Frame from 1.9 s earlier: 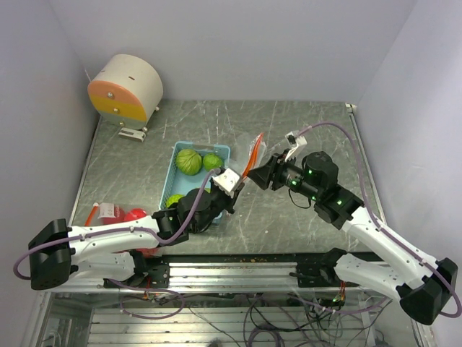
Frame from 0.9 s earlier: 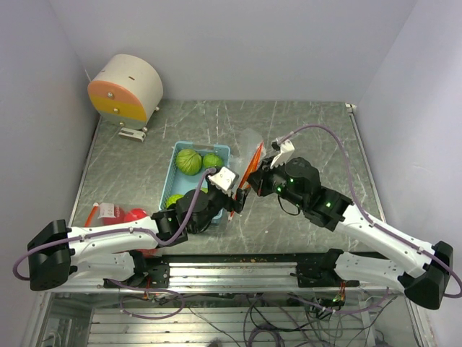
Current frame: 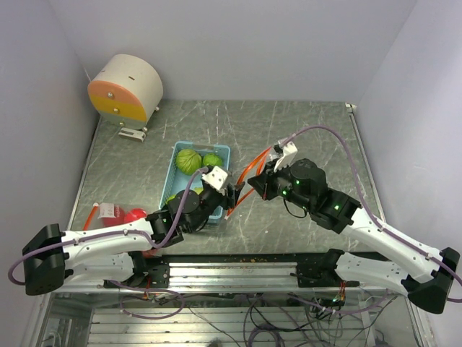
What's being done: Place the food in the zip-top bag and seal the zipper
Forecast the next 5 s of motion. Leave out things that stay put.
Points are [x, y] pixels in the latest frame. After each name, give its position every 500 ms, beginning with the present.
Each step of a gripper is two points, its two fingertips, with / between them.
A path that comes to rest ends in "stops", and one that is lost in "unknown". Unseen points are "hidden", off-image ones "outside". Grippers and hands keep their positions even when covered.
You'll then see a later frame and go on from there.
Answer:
clear zip-top bag with orange zipper: [248, 179] [249, 176] [225, 160] [185, 150] [157, 151] [152, 155] [149, 156] [163, 160] [183, 166] [194, 170] [188, 170]
large green cabbage: [202, 201] hidden [202, 201] [202, 201] [202, 201] [202, 201] [204, 202] [209, 197] [215, 189] [218, 182] [215, 175]
robot's left gripper: [230, 171]/[245, 181] [241, 179]/[243, 180] [201, 161]/[202, 161] [166, 161]/[167, 161] [139, 167]/[140, 167] [141, 172]/[142, 172] [140, 173]/[140, 173] [141, 173]/[141, 173] [164, 175]/[164, 175] [188, 178]/[189, 178] [191, 175]/[192, 175]
robot's right gripper: [249, 179]/[249, 179] [246, 183]/[246, 183] [258, 178]/[258, 178] [224, 189]/[232, 178] [210, 182]/[225, 170] [195, 191]/[213, 179] [190, 204]/[205, 191] [202, 195]/[206, 191] [213, 178]/[219, 170] [208, 178]/[213, 168] [209, 168]/[218, 161]

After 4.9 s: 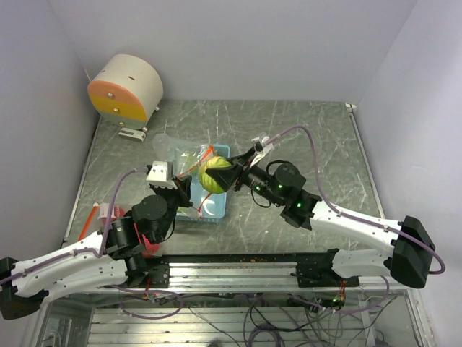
clear zip-top bag with orange zipper: [186, 170] [199, 170] [205, 176] [206, 182] [197, 187] [182, 184] [163, 191] [143, 200] [146, 198] [150, 196] [164, 193]
large green cabbage: [215, 175] [215, 172] [215, 160] [207, 173] [196, 191] [184, 189] [167, 196] [141, 201] [147, 201] [153, 200] [163, 198]
small green cabbage: hidden hidden hidden hidden [212, 163] hidden hidden hidden hidden [215, 165] [208, 180]
robot's left gripper: [190, 175]/[191, 175] [203, 175]/[204, 175] [212, 177]/[212, 177] [204, 171]/[205, 171] [190, 163]/[190, 163] [147, 162]/[147, 162] [139, 168]/[139, 168] [127, 171]/[127, 171] [129, 172]/[130, 172] [131, 171]/[132, 171] [149, 165]/[150, 165]
robot's right gripper: [209, 168]/[217, 161] [209, 166]/[222, 162] [202, 150]/[216, 148] [202, 158]/[226, 146] [209, 170]/[233, 154] [227, 149]/[251, 143] [198, 165]/[216, 157] [201, 164]/[218, 158] [208, 157]/[215, 154] [211, 161]/[220, 157] [219, 163]/[225, 155]

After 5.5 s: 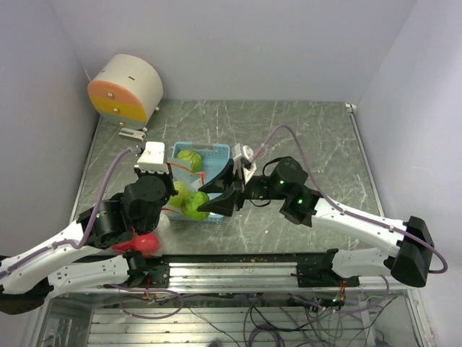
clear zip-top bag with orange zipper: [182, 190] [184, 184] [181, 186] [181, 189] [179, 177] [173, 168] [173, 181] [165, 187] [150, 188] [146, 194] [147, 194]
large green cabbage: [177, 194] [178, 189] [175, 191] [173, 193] [178, 181] [180, 173] [172, 189] [158, 188] [144, 190] [139, 194] [142, 194]
small green cabbage: [196, 205] [186, 188] [183, 194] [183, 201] [183, 190] [177, 186] [175, 200] [172, 202] [150, 203] hidden hidden
robot's left gripper: [169, 163]/[170, 163] [172, 164]/[172, 164] [165, 165]/[166, 165] [167, 165]/[167, 165] [154, 167]/[155, 167] [141, 171]/[141, 170] [148, 176]/[149, 176] [135, 168]/[135, 168] [125, 167]/[126, 167] [125, 169]/[125, 169] [128, 169]/[129, 169]
robot's right gripper: [198, 203]/[198, 191] [175, 184]/[190, 166] [194, 184]/[212, 160] [189, 196]/[206, 178] [189, 172]/[189, 172] [172, 147]/[172, 147] [174, 164]/[174, 164] [195, 179]/[210, 159] [192, 156]/[213, 143] [183, 165]/[202, 154] [181, 163]/[196, 154]

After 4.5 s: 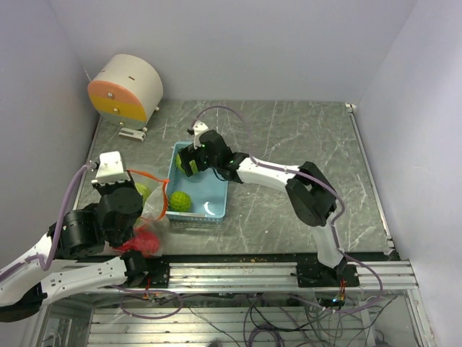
clear zip-top bag with orange zipper: [144, 194] [148, 194] [151, 195] [159, 196] [163, 197] [167, 194] [170, 185] [174, 186] [166, 195] [144, 193] [137, 192]
large green cabbage: [137, 195] [142, 194] [147, 194] [155, 197] [160, 198] [164, 195] [168, 189] [171, 189] [164, 196] [144, 190] [137, 188]
small green cabbage: hidden hidden [144, 209] [151, 212] [155, 214] hidden [178, 199] [172, 203] [156, 210] [132, 209] [124, 209]
large green cabbage: [188, 161] [193, 164] [197, 170] [199, 197] [186, 210] [178, 198] [175, 174] [176, 176] [172, 191] [151, 188] [144, 187]
robot's left gripper: [125, 169]/[125, 169] [128, 169]/[129, 169] [130, 170]/[130, 170] [141, 171]/[142, 171] [156, 172]/[157, 172] [155, 174]/[156, 174] [169, 175]/[169, 176] [169, 178]/[169, 178] [155, 175]/[156, 175] [121, 164]/[122, 164] [115, 165]/[116, 165]
robot's right gripper: [182, 165]/[201, 154] [182, 162]/[195, 155] [198, 165]/[205, 161] [210, 191]/[210, 181] [194, 220]/[190, 209] [178, 193]/[181, 183] [169, 172]/[177, 165] [169, 180]/[189, 161] [195, 180]/[214, 159] [196, 172]/[218, 159] [171, 201]/[187, 186]

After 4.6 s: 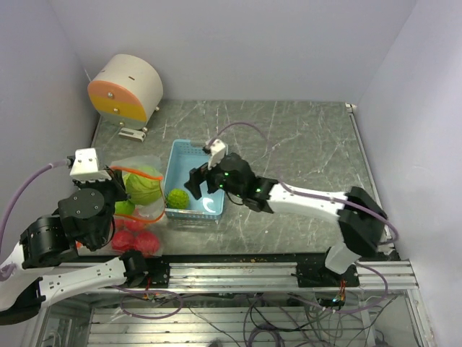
clear zip-top bag with orange zipper: [137, 191] [138, 193] [142, 193] [168, 187] [204, 201] [209, 198] [207, 195] [200, 192] stops
large green cabbage: [137, 187] [138, 189] [143, 189] [168, 184] [204, 198] [206, 195] [204, 192] hidden hidden hidden hidden
small green cabbage: [124, 207] [124, 209] [128, 209] [153, 200] hidden hidden hidden hidden hidden hidden hidden
large green cabbage: [144, 186] [144, 188] [149, 188] [174, 182] [207, 196] [210, 193] [208, 188] [200, 187] stops
small bumpy green fruit: [178, 200] [178, 198] [183, 193] [207, 170] [232, 177] [231, 192] [215, 196] hidden [200, 205] stops
robot's left gripper: [119, 164]/[119, 164] [115, 166]/[116, 166] [119, 166]/[119, 166] [147, 157]/[148, 157] [193, 171]/[194, 171] [198, 174]/[198, 174] [195, 172]/[196, 172] [188, 173]/[188, 173] [185, 175]/[185, 175] stops
robot's right gripper: [185, 183]/[204, 170] [170, 203]/[185, 189] [174, 205]/[184, 196] [197, 176]/[209, 165] [224, 187]/[236, 174] [226, 203]/[234, 188] [209, 207]/[219, 194] [190, 205]/[204, 188] [201, 200]/[220, 181] [221, 207]/[233, 201] [214, 203]/[217, 201]

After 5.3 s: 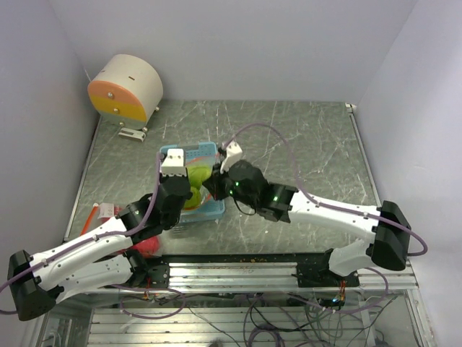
clear zip-top bag with orange zipper: [196, 185] [199, 182] [194, 180] [189, 170] [187, 162] [187, 162] [189, 163] [190, 164] [183, 183] [185, 189] [190, 188]
large green cabbage: hidden [201, 173] [202, 179] [202, 173] [200, 165] [200, 165] [202, 167] [201, 167] [191, 198] [191, 210] [196, 210]
small green cabbage: hidden [208, 185] [203, 189] [200, 183] [199, 176] [199, 176] [201, 177] [201, 178] [184, 199] [179, 208] [186, 206]
large green cabbage: [198, 179] [192, 181] [185, 180] [180, 169] [178, 161] [178, 161] [180, 161] [181, 161] [177, 181] [179, 186] [186, 184]
small bumpy green fruit: [191, 197] [202, 197] [195, 194] [185, 183] [183, 175] [184, 175] [187, 177] [189, 177] [183, 189] [183, 193] [189, 193]
robot's left gripper: [181, 170]/[181, 170] [163, 165]/[192, 169] [163, 174]/[182, 179] [169, 182]/[184, 188] [182, 198]/[197, 202] [176, 190]/[195, 190] [179, 187]/[193, 186] [186, 186]/[188, 185] [175, 176]/[177, 176] [185, 183]/[187, 183] [192, 176]/[194, 177]
robot's right gripper: [204, 181]/[204, 181] [209, 169]/[209, 169] [193, 153]/[193, 153] [187, 141]/[187, 141] [186, 137]/[186, 137] [187, 137]/[187, 137] [189, 140]/[189, 140] [192, 143]/[192, 143] [193, 148]/[196, 149] [199, 176]/[207, 167] [206, 200]/[216, 189]

